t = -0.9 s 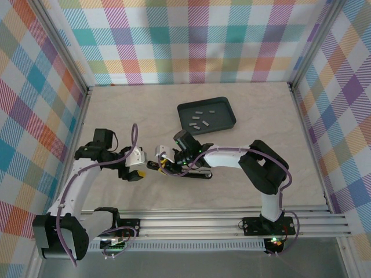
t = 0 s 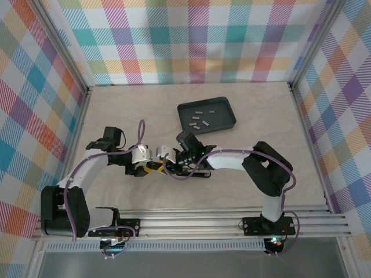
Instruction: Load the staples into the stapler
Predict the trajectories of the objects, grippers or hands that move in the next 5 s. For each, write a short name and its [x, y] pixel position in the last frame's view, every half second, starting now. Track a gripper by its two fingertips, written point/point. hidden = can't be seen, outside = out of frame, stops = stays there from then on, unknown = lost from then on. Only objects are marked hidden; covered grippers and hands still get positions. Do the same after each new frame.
black stapler: [179, 170] [175, 170] [171, 169] [169, 171] [169, 174] [170, 173] [175, 173] [177, 173] [179, 173] [184, 173] [187, 174]
robot's left gripper: [150, 159]/[151, 170] [152, 164]/[152, 169] [146, 163]/[146, 168] [143, 161]/[143, 167] [144, 165]/[143, 170] [146, 163]/[146, 168] [155, 161]/[155, 166] [177, 165]/[176, 170] [187, 169]/[186, 173] [195, 169]/[194, 174] [198, 169]/[197, 174]
robot's right gripper: [159, 169]/[159, 166] [159, 169]/[159, 165] [165, 164]/[167, 156] [188, 165]/[193, 165] [193, 173]/[197, 174] [193, 174]/[194, 175] [192, 175]/[194, 175] [190, 174]/[192, 175] [190, 174]/[192, 175] [198, 174]/[202, 176] [203, 175]/[207, 177]

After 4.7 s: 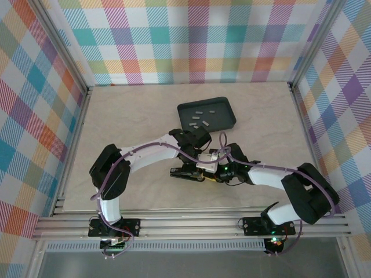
robot's left gripper: [198, 169]/[197, 174] [198, 169]/[197, 174] [200, 167]/[199, 178] [199, 152]/[202, 172] [177, 152]/[191, 165] [176, 156]/[190, 166] [177, 155]/[192, 164] [151, 133]/[171, 138] [106, 143]/[128, 139] [113, 144]/[133, 141] [113, 140]/[132, 137]
robot's right gripper: [202, 175]/[205, 176] [205, 174]/[209, 176] [210, 173]/[214, 175] [209, 173]/[215, 175] [201, 172]/[207, 175] [200, 173]/[205, 176] [198, 173]/[202, 174] [205, 159]/[213, 160] [233, 135]/[252, 136] [242, 138]/[262, 138] [245, 133]/[264, 133]

